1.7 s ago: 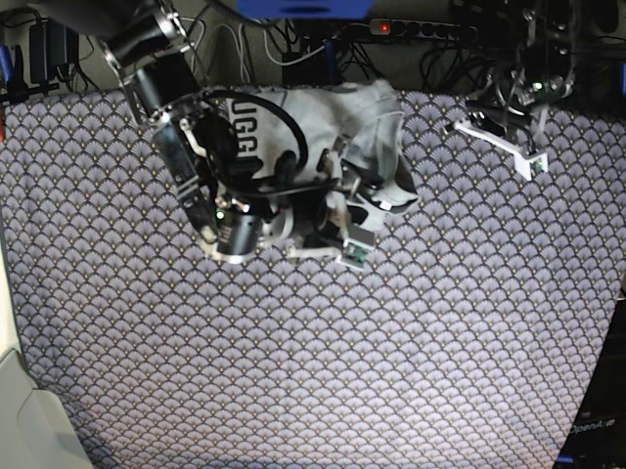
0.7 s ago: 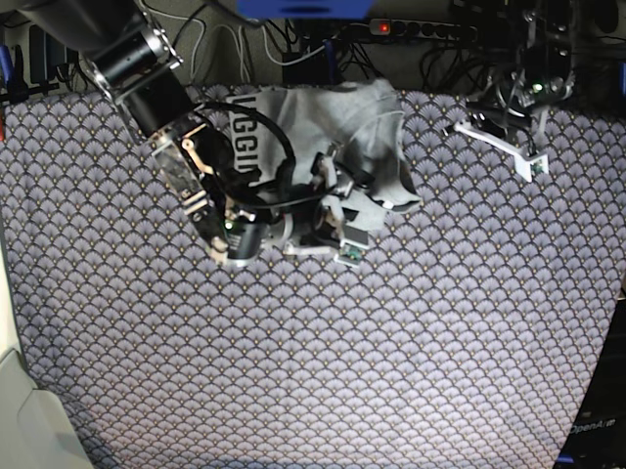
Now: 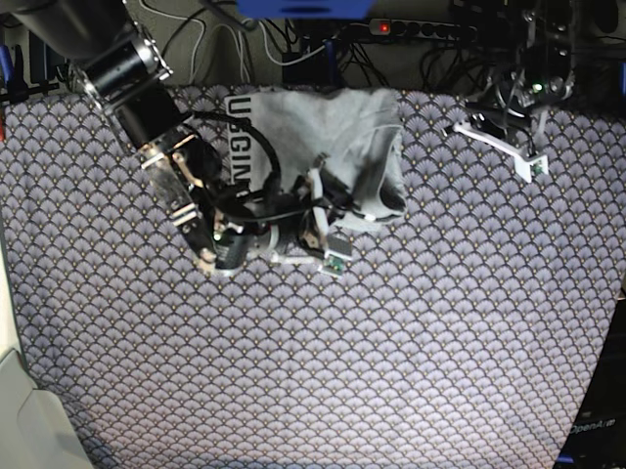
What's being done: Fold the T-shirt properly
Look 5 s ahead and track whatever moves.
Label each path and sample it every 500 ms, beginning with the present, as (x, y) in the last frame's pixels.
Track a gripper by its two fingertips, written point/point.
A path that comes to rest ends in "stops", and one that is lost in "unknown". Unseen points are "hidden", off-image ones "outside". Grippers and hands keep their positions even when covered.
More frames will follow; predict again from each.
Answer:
grey T-shirt with black lettering: (315, 159) (316, 163) (316, 165) (316, 165) (316, 165) (316, 165) (316, 165) (316, 166) (316, 170) (316, 173) (315, 175)
robot's left gripper: (475, 134)/(475, 134) (475, 134)/(475, 134) (476, 139)/(476, 139) (474, 140)/(474, 140) (437, 106)/(437, 106) (392, 99)/(392, 99) (390, 114)/(390, 114) (388, 130)/(388, 130) (379, 145)/(379, 145) (391, 181)/(390, 181) (375, 215)/(375, 215)
robot's right gripper: (345, 201)/(343, 205) (339, 230)/(337, 234) (339, 217)/(336, 221) (348, 228)/(334, 253) (222, 267)/(220, 269) (216, 248)/(214, 249) (210, 235)/(209, 237) (209, 231)/(208, 232) (224, 230)/(223, 231) (239, 193)/(238, 195) (233, 156)/(231, 157)

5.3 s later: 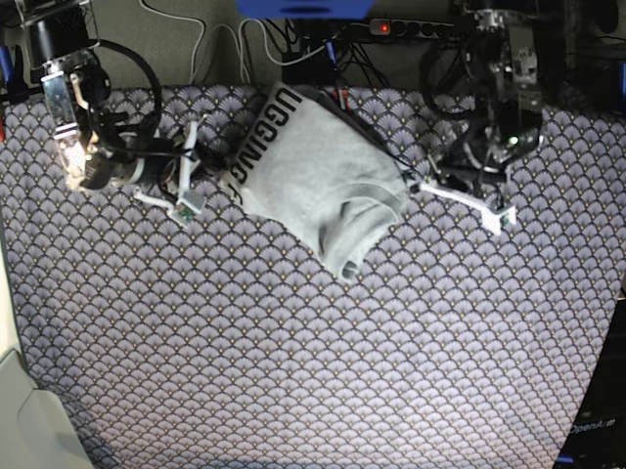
grey T-shirt with black lettering: (316, 178) (313, 184) (306, 197) (297, 210) stops
robot's left gripper: (433, 187)/(433, 187) (401, 159)/(401, 159) (364, 197)/(364, 197) (350, 264)/(350, 264) (401, 267)/(401, 267) (482, 185)/(482, 186) (480, 160)/(480, 160) (480, 159)/(480, 159) (497, 125)/(497, 125) (496, 95)/(496, 95) (495, 97)/(495, 97)
robot's right gripper: (221, 165)/(220, 166) (221, 175)/(219, 176) (218, 156)/(217, 157) (199, 139)/(197, 140) (185, 175)/(183, 177) (243, 208)/(241, 210) (265, 184)/(263, 185) (252, 192)/(250, 194) (310, 252)/(309, 253) (319, 268)/(318, 269) (320, 259)/(319, 260)

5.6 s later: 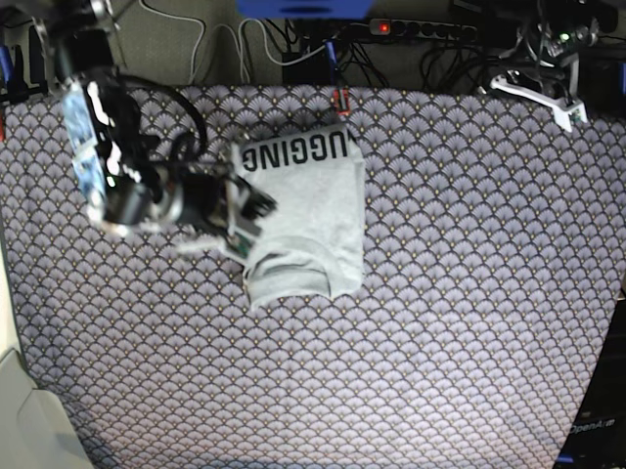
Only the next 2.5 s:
robot's left gripper: (513, 91)/(513, 91) (474, 57)/(474, 57) outside outside outside (453, 18)/(453, 18)
robot's right gripper: (274, 209)/(273, 211) (156, 106)/(155, 108) (135, 2)/(133, 3) outside outside (177, 2)/(175, 1)

